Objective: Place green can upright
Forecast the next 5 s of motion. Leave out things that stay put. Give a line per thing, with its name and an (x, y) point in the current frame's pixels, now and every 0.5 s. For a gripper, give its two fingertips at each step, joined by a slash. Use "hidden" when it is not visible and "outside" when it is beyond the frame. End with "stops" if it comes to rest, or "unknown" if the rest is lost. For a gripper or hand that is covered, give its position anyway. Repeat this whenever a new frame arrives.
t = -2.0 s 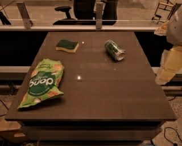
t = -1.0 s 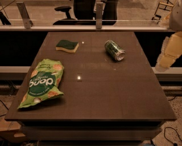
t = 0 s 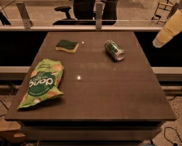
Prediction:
robot gripper: (156, 45)/(174, 26) (149, 41)/(172, 24) (143, 37)/(169, 23) (135, 34)/(166, 21) (125, 32)/(162, 20) (119, 34)/(154, 24) (114, 36)/(148, 28) (110, 41)/(144, 32) (108, 44)/(142, 36) (106, 46)/(139, 39) (103, 49)/(135, 43)

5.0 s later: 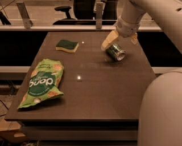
green can: (115, 50) (115, 50) (115, 50) (115, 50) (115, 50) (115, 50) (115, 50) (116, 49) (116, 49) (117, 48) (121, 44)
robot gripper: (103, 49)/(135, 43) (101, 50)/(131, 42) (101, 50)/(129, 41) (100, 52)/(127, 43) (100, 54)/(126, 46) (102, 55)/(126, 47) (107, 57)/(124, 50) (110, 56)/(122, 48) (110, 55)/(121, 48) (111, 54)/(122, 47) (115, 51)/(126, 44)

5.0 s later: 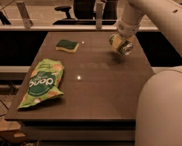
green can: (121, 44) (126, 38) (132, 31) (133, 25) (135, 19) (136, 14) (136, 14) (136, 14) (135, 14) (132, 13) (131, 12)
robot gripper: (115, 51)/(126, 44) (119, 45)/(131, 38) (124, 38)/(136, 31) (125, 32)/(136, 25) (127, 26)/(137, 19) (128, 22)/(137, 14) (128, 22)/(137, 13) (128, 23)/(136, 13) (127, 23)/(135, 13) (125, 23)/(133, 11) (123, 21)/(133, 7)

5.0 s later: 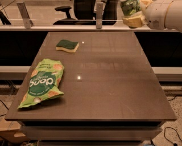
green can: (131, 12) (131, 9) (131, 8) (131, 7) (132, 7) (132, 6) (132, 6) (134, 10) (133, 11) (131, 10) (131, 11)
robot gripper: (123, 21)/(133, 7) (123, 18)/(133, 4) (123, 17)/(133, 3) (124, 17)/(135, 2) (124, 16)/(136, 1) (125, 16)/(135, 1) (125, 16)/(133, 0) (129, 20)/(133, 1) (129, 21)/(132, 1) (127, 19)/(130, 0) (128, 18)/(128, 2)

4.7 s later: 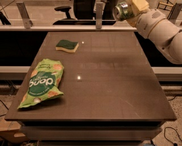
green can: (130, 10) (131, 11) (133, 13) (132, 13) (133, 14) (135, 16) (136, 17) (138, 16) (142, 15) (146, 13) (150, 12)
robot gripper: (127, 19)/(129, 0) (129, 18)/(127, 3) (131, 16)/(126, 6) (132, 15)/(125, 6) (134, 15)/(125, 8) (136, 15)/(126, 12) (137, 15)/(127, 14) (139, 14)/(128, 14) (143, 11)/(132, 14) (146, 9)/(136, 14) (150, 6)/(138, 15)

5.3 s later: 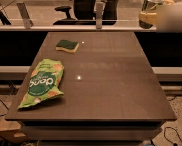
green can: (151, 11) (152, 12) (151, 12) (149, 12) (146, 14) (146, 15) (145, 17) (144, 19) (144, 21) (144, 22) (144, 24)
robot gripper: (152, 5)/(140, 16) (154, 4)/(141, 18) (153, 3)/(140, 20) (151, 3)/(138, 22) (148, 3)/(136, 25) (146, 4)/(137, 26) (144, 6)/(138, 28) (141, 9)/(141, 29) (139, 12)/(144, 29) (138, 15)/(145, 29) (137, 17)/(147, 29)

